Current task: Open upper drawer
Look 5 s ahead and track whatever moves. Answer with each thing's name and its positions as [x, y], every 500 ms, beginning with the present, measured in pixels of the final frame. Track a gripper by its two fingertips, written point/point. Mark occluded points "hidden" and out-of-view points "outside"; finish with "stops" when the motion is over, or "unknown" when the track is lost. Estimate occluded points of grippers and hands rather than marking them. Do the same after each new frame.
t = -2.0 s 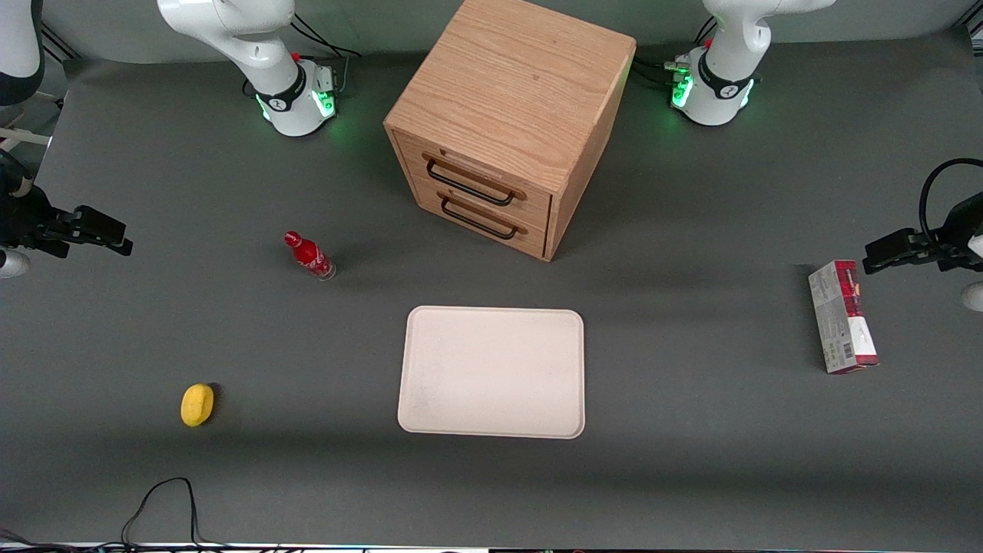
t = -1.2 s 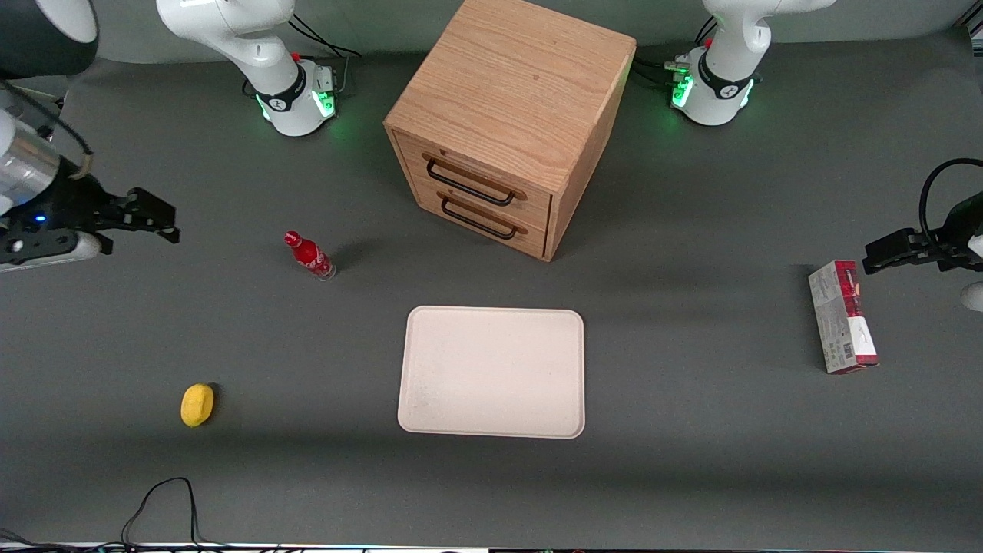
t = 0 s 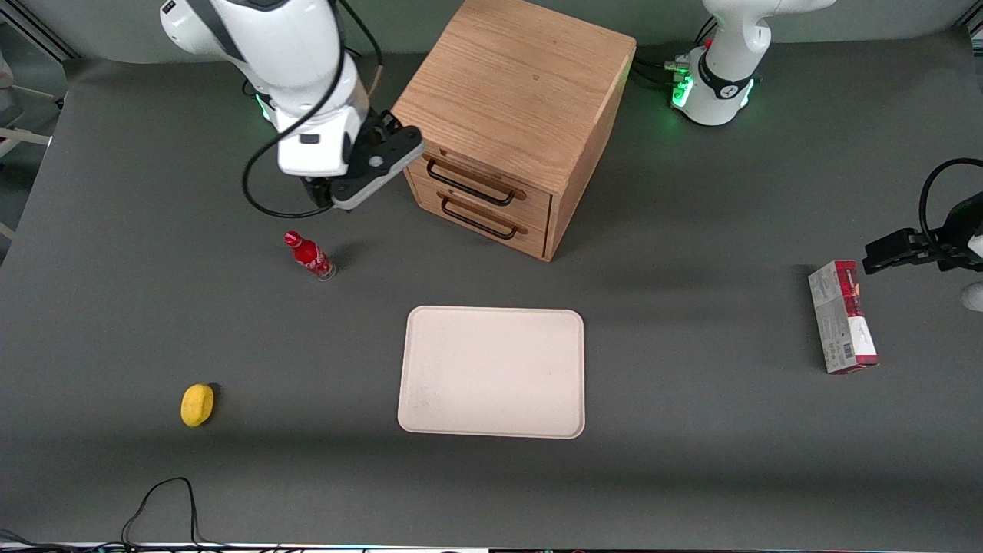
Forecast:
gripper: [348, 207]/[395, 170] [395, 200]/[432, 159] [426, 204]/[455, 159] [437, 194]/[463, 147] [434, 199]/[460, 153] [437, 213]/[462, 169] [441, 221]/[465, 178] [440, 228]/[463, 186] [441, 229]/[464, 188] [445, 231]/[463, 188] [449, 232]/[463, 187]

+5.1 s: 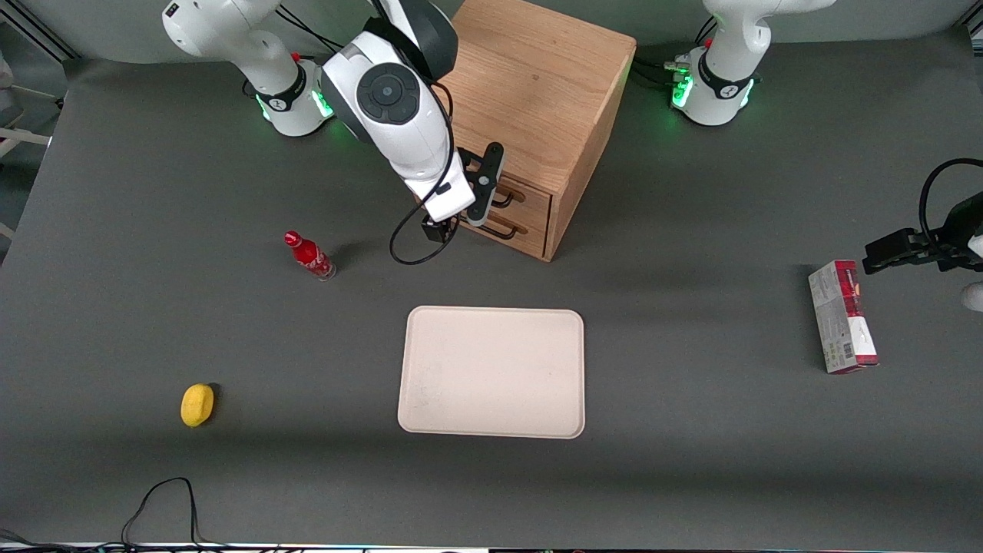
upper wooden drawer with black handle: [505, 117] [504, 118] [502, 123] [497, 132] [489, 149] [477, 170] [465, 194] [454, 212] [447, 226] [442, 235] [440, 238]
gripper: [449, 232]/[464, 187] [451, 235]/[465, 190] [454, 242]/[467, 198] [447, 251]/[462, 207] [439, 270]/[457, 226] [418, 300]/[441, 256] [406, 316]/[432, 274] [388, 333]/[418, 291] [375, 347]/[407, 306] [362, 359]/[394, 319] [353, 355]/[388, 313]

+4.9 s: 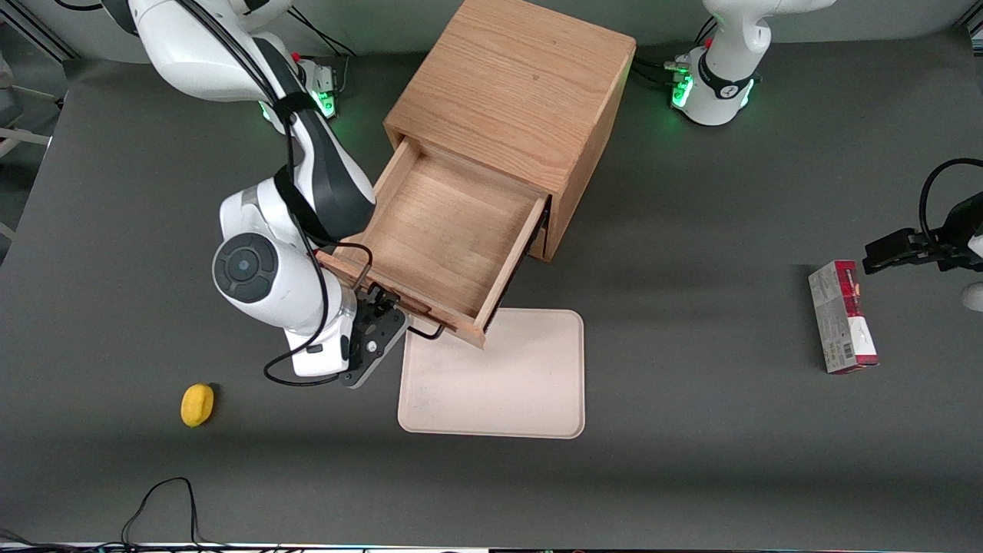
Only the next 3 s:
gripper: [359, 358]/[392, 317] [319, 334]/[364, 294] [202, 304]/[261, 279] [123, 293]/[184, 280] [82, 273]/[142, 264] [81, 266]/[139, 260] [76, 266]/[134, 260]

